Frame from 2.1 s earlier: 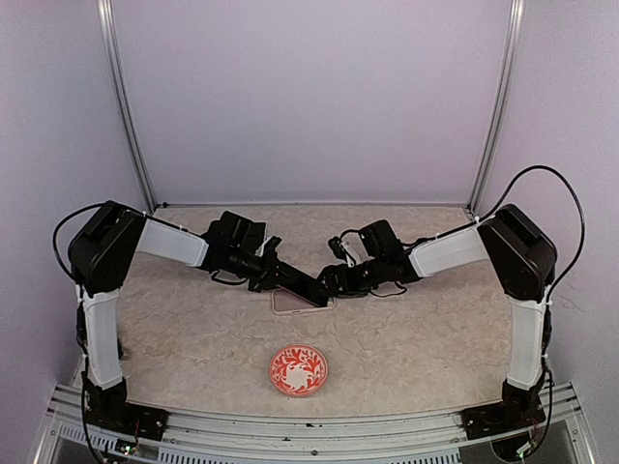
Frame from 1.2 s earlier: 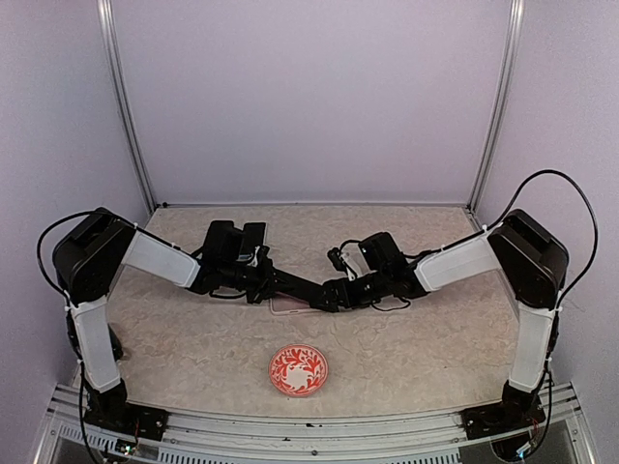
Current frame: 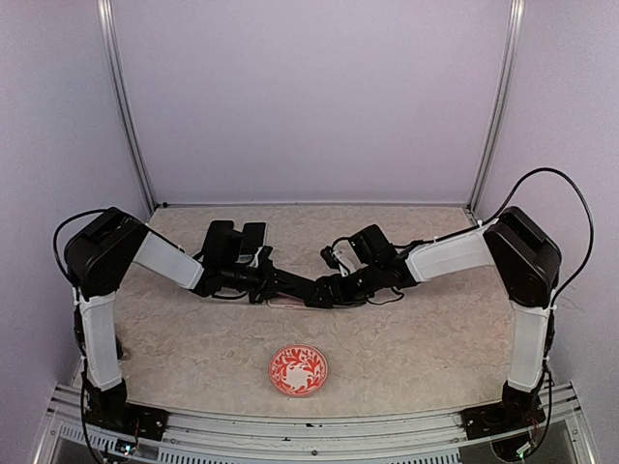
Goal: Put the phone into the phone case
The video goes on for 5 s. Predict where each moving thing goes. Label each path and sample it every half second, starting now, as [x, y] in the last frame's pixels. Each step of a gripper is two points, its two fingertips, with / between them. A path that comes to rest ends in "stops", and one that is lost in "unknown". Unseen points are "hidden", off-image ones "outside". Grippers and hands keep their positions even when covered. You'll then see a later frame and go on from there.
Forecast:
robot's right gripper: [305, 304]/[331, 303] [305, 298]/[331, 296] [304, 296]/[329, 293] [305, 299]/[327, 297] [306, 301]/[328, 301] [304, 301]/[321, 304] [305, 300]/[318, 304] [303, 294]/[315, 301] [303, 289]/[312, 297] [307, 286]/[310, 291] [308, 283]/[310, 287]

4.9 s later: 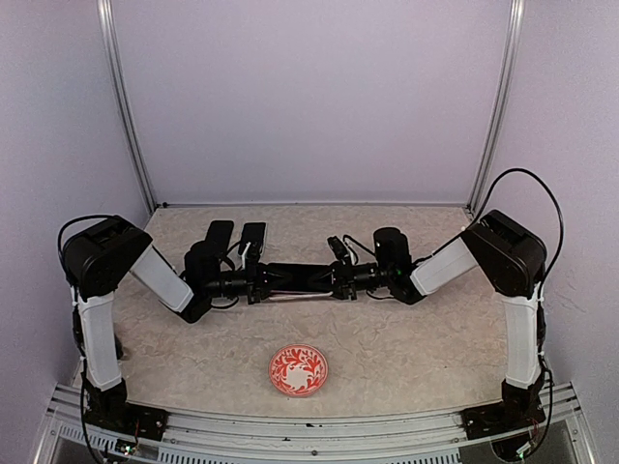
black smartphone: [299, 277] [295, 278] [299, 280] [301, 277] [302, 276] [303, 275] [306, 278] [308, 278] [310, 276] [313, 268] [315, 266]
pale pink phone case: [300, 284] [296, 282] [299, 282] [301, 279] [302, 277] [303, 276] [306, 278] [308, 279] [310, 277] [313, 269] [315, 267]
robot's left gripper: [292, 281]/[292, 279] [284, 282]/[285, 275] [266, 271]/[272, 260] [263, 274]/[272, 264] [281, 275]/[284, 268] [284, 270]/[284, 268] [288, 272]/[288, 271] [289, 271]/[289, 270] [290, 269]/[291, 268] [286, 273]/[292, 269] [288, 275]/[292, 271]
robot's right gripper: [308, 284]/[310, 288] [307, 283]/[307, 284] [309, 284]/[309, 286] [312, 281]/[312, 282] [313, 280]/[313, 281] [315, 280]/[315, 281] [318, 284]/[316, 287] [324, 281]/[322, 283] [327, 278]/[327, 279] [330, 272]/[329, 272] [333, 263]/[332, 264]

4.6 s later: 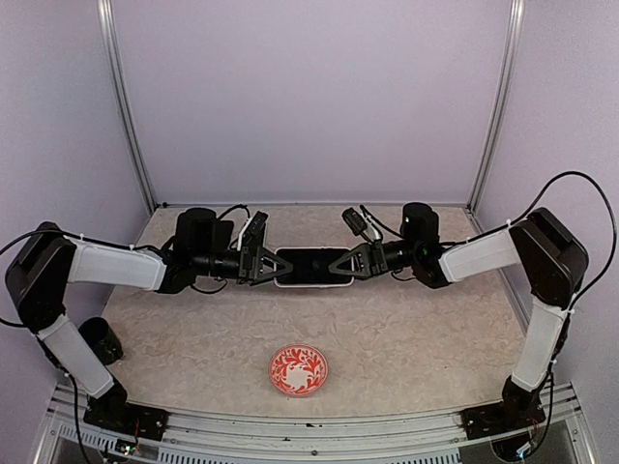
black smartphone: [313, 267] [315, 266] [317, 264] [318, 263] [320, 263] [319, 260] [318, 254] [316, 252] [313, 252] [309, 255] [306, 259]
pale pink phone case: [313, 268] [315, 266] [317, 265] [318, 264] [320, 264] [319, 261] [318, 255] [316, 253] [313, 253] [309, 256] [306, 260]
robot's left gripper: [285, 273]/[291, 269] [289, 275]/[293, 272] [293, 274]/[294, 274] [273, 266]/[289, 264] [261, 235]/[288, 250] [250, 215]/[283, 241] [239, 211]/[274, 238] [255, 216]/[285, 253] [268, 217]/[291, 262] [274, 222]/[291, 269] [292, 235]/[303, 285]
robot's right gripper: [331, 269]/[330, 269] [333, 264]/[332, 265] [334, 264]/[334, 264] [333, 265]/[333, 265] [335, 266]/[336, 266] [334, 260]/[335, 261] [333, 257]/[334, 257] [331, 254]/[332, 255] [327, 254]/[327, 255] [323, 256]/[324, 256] [318, 262]/[318, 263]

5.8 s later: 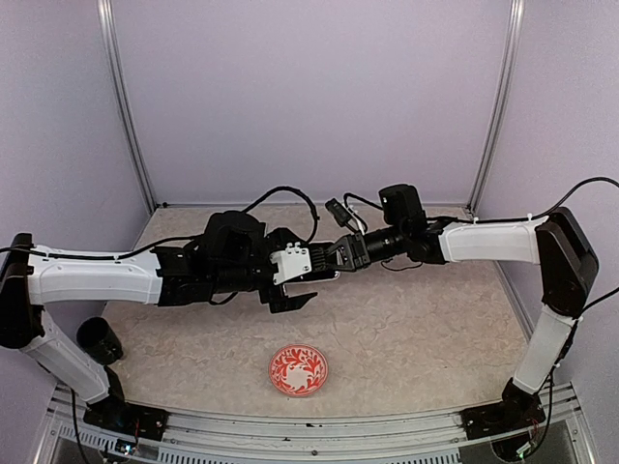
black smartphone: [302, 263] [301, 264] [301, 265] [301, 266] [301, 267] [299, 268] [300, 258] [301, 246] [298, 236] [295, 237] [292, 238]
pale pink phone case: [302, 264] [301, 265] [301, 266] [301, 267] [301, 268] [299, 269] [300, 259] [301, 247] [298, 237] [295, 238] [292, 239]
robot's left gripper: [305, 245]/[315, 294] [305, 239]/[316, 287] [305, 245]/[315, 292] [306, 247]/[315, 294] [307, 250]/[314, 288] [304, 252]/[312, 288] [302, 241]/[316, 272] [296, 230]/[317, 252] [291, 224]/[316, 235] [286, 220]/[312, 222] [279, 230]/[304, 226]
robot's right gripper: [314, 265]/[315, 266] [312, 268]/[313, 268] [312, 268]/[313, 269] [312, 269]/[313, 269] [312, 270]/[313, 270] [314, 267]/[315, 269] [336, 251]/[342, 253] [350, 251]/[363, 252] [354, 249]/[371, 251] [355, 254]/[372, 256] [355, 259]/[372, 262]

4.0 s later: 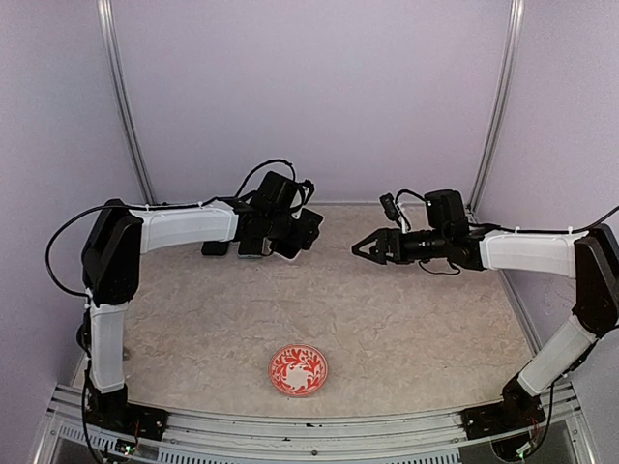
robot's left gripper: [290, 224]/[315, 234] [286, 221]/[312, 222] [279, 231]/[304, 227] [277, 231]/[302, 226] [279, 234]/[303, 228] [279, 233]/[303, 227] [279, 232]/[303, 226] [278, 231]/[304, 225] [278, 225]/[308, 218] [270, 229]/[302, 223] [250, 214]/[285, 211]
robot's right gripper: [354, 250]/[372, 251] [355, 254]/[372, 256] [355, 259]/[372, 262] [355, 258]/[371, 261] [355, 259]/[371, 262] [355, 261]/[370, 264] [355, 263]/[370, 266] [355, 262]/[370, 265] [355, 264]/[370, 267] [356, 267]/[373, 269] [369, 259]/[392, 257]

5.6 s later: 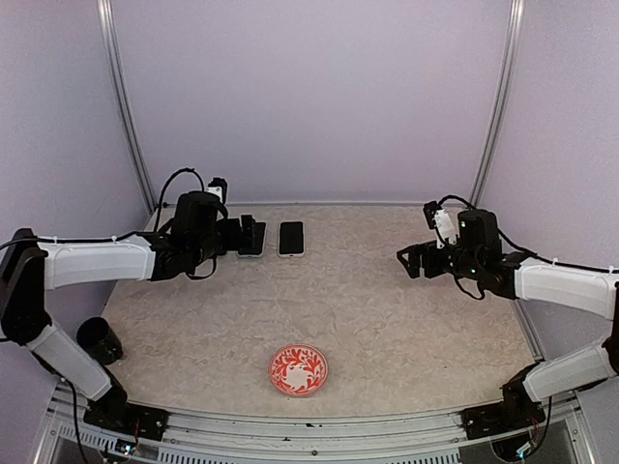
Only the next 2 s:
robot's left gripper: [217, 224]/[254, 223] [181, 225]/[217, 221] [153, 221]/[188, 214] stops
robot's right gripper: [398, 254]/[430, 246] [419, 247]/[454, 238] [432, 250]/[468, 241] [436, 251]/[473, 242] [439, 248]/[475, 239]

